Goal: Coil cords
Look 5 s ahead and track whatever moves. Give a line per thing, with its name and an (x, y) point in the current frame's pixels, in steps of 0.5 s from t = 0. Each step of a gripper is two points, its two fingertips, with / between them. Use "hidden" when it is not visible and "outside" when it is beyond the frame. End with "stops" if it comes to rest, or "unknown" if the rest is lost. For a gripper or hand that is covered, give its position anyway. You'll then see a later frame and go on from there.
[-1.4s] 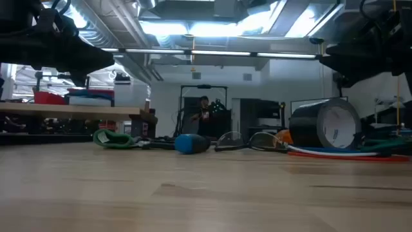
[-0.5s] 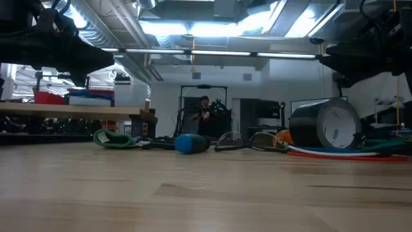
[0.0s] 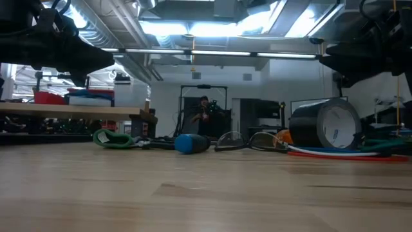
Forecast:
robot's left gripper: (114, 64)/(113, 60) (114, 64)/(113, 60) (117, 56)/(116, 52) (123, 29)/(122, 24) (186, 8)/(186, 4) (230, 56)/(232, 53) (252, 83)/(259, 78) (281, 101)/(290, 97) (281, 104)/(287, 99) (305, 115)/(311, 109) (314, 123)/(316, 118)
robot's right gripper: (326, 57)/(320, 64) (326, 56)/(320, 64) (326, 56)/(320, 64) (326, 57)/(320, 64) (326, 57)/(320, 64) (326, 56)/(320, 64) (325, 56)/(319, 64) (327, 56)/(320, 64) (334, 51)/(325, 60) stops

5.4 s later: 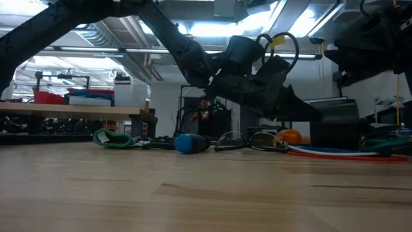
black duct tape roll: (335, 124) (322, 116) (274, 111) (239, 118) (234, 124) (244, 130) (249, 133) (253, 134) stops
blue-handled screwdriver: (194, 143) (194, 143) (194, 143) (194, 143) (200, 143) (196, 143) (190, 143) (186, 143) stops
robot's left gripper: (319, 118)/(322, 116) (310, 114)/(311, 114) (264, 96)/(264, 97) (232, 112)/(233, 113) (224, 118)/(224, 119) (243, 104)/(245, 106) (240, 81)/(242, 84) (247, 71)/(250, 71) (239, 91)/(239, 92) (242, 100)/(243, 102) (244, 99)/(245, 101)
robot's right gripper: (335, 50)/(326, 59) (337, 41)/(327, 51) (337, 39)/(328, 48) (337, 42)/(327, 52) (336, 42)/(327, 51) (336, 42)/(327, 51) (347, 44)/(338, 54) (366, 45)/(358, 59) (380, 87)/(376, 100) (372, 93)/(371, 103) (384, 94)/(387, 100)

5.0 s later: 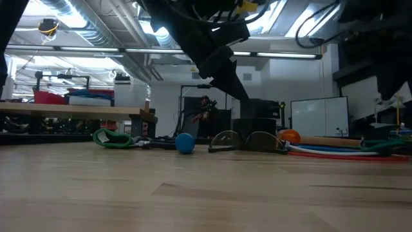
clear safety glasses: (247, 142) (247, 142) (247, 142) (247, 142) (241, 142) stops
spool of green cord: (384, 140) (384, 140) (383, 140) (373, 141) (357, 140) (347, 137) (329, 125) (301, 102) (287, 86) (284, 80) (282, 74)
multicolored cable bundle: (348, 152) (348, 152) (348, 152) (345, 152) (340, 152) stops
robot's left gripper: (244, 99)/(245, 101) (243, 100)/(244, 102) (243, 99)/(244, 102) (243, 99)/(244, 102) (243, 99)/(244, 101) (243, 99)/(244, 101) (244, 99)/(245, 101) (268, 73)/(271, 72) (270, 70)/(274, 69) (266, 73)/(269, 74) (259, 82)/(261, 84)
robot's right gripper: (384, 94)/(387, 100) (390, 111)/(394, 116) (397, 123)/(403, 129) (388, 132)/(394, 139) (366, 126)/(371, 133) (359, 128)/(359, 129) (348, 122)/(348, 122) (316, 100)/(316, 100) (309, 90)/(309, 90) (306, 95)/(306, 95) (297, 81)/(297, 81)

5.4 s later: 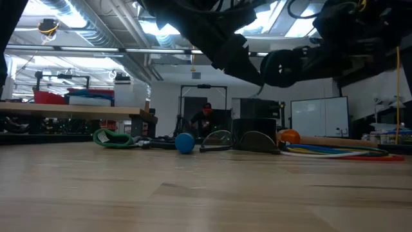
clear safety glasses: (239, 142) (239, 142) (239, 142) (240, 142) (241, 142) (242, 142) (232, 144) (220, 145) (215, 146) stops
spool of green cord: (279, 69) (275, 62) (275, 60) (275, 46) (276, 29) (277, 11) (282, 12) (289, 18) (297, 31) (304, 48) (308, 59)
robot's left gripper: (259, 82)/(261, 84) (252, 84)/(255, 87) (251, 79)/(254, 82) (254, 81)/(255, 81) (264, 49)/(264, 49) (260, 60)/(260, 60) (239, 78)/(239, 78) (250, 38)/(250, 38) (241, 57)/(241, 57) (221, 69)/(221, 69) (243, 29)/(243, 29)
robot's right gripper: (297, 80)/(297, 80) (290, 76)/(290, 76) (290, 73)/(290, 73) (290, 65)/(290, 65) (305, 65)/(305, 65) (291, 21)/(291, 21) (303, 62)/(303, 62) (322, 62)/(322, 62) (287, 13)/(287, 13) (311, 66)/(311, 66) (317, 37)/(317, 37)

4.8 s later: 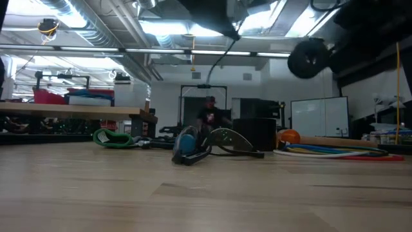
spool of green cord: (308, 59) hidden hidden hidden (303, 15) (302, 25) (301, 41) (300, 50) (298, 27) (295, 20) (289, 30)
robot's left gripper: (238, 37)/(238, 37) (226, 54)/(226, 54) (209, 67)/(209, 67) (223, 41)/(223, 41) (235, 17)/(235, 17) (212, 57)/(212, 57) (197, 65)/(197, 65) (190, 64)/(191, 66) (189, 62)/(197, 66) (230, 63)/(236, 62) (237, 63)/(240, 60)
robot's right gripper: (327, 65)/(327, 65) outside (300, 39)/(300, 39) (328, 74)/(328, 74) (329, 50)/(329, 50) outside (305, 43)/(305, 43) (309, 60)/(309, 60) (305, 36)/(305, 36) (311, 24)/(311, 24) (303, 37)/(303, 37)

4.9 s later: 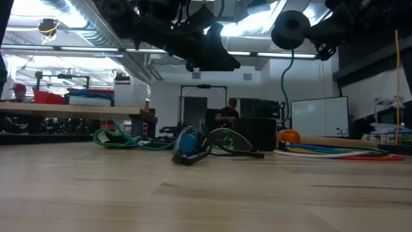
spool of green cord: (290, 30) (283, 31) (270, 28) (266, 29) (262, 29) (258, 36) (255, 45) (251, 53) (252, 48) stops
robot's left gripper: (234, 68)/(239, 66) (241, 54)/(242, 49) (246, 41)/(247, 37) (246, 41)/(247, 37) (247, 39)/(247, 39) (246, 43)/(246, 43) (238, 65)/(238, 65) (239, 61)/(239, 61) (241, 53)/(241, 53) stops
robot's right gripper: (305, 36)/(305, 36) (298, 38)/(298, 38) (285, 35)/(285, 35) (276, 42)/(276, 42) (274, 37)/(274, 37) (271, 32)/(269, 36) (268, 52)/(267, 57) (270, 56)/(268, 61) (265, 55)/(263, 61) (258, 61)/(257, 63) (257, 62)/(257, 62)

